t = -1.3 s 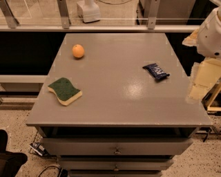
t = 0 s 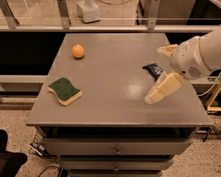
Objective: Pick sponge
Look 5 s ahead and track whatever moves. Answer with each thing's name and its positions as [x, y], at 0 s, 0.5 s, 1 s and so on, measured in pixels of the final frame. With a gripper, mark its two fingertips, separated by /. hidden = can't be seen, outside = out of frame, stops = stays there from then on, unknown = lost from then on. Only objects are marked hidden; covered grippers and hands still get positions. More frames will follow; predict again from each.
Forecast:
robot gripper: [147, 101]/[158, 50] [125, 93]/[145, 47] [113, 88]/[137, 43] [104, 86]/[130, 42] [90, 87]/[118, 47] [77, 89]/[107, 51] [69, 96]/[98, 58] [63, 103]/[91, 65] [61, 108]/[89, 70] [62, 102]/[81, 78] [63, 100]/[76, 81]

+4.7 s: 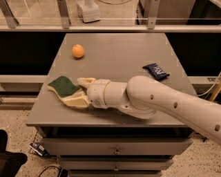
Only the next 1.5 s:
green and yellow sponge: [64, 89] [63, 89] [62, 88] [64, 84]
robot gripper: [63, 100]/[78, 80] [63, 99]/[75, 82] [62, 99]/[73, 84] [66, 94]/[75, 79]

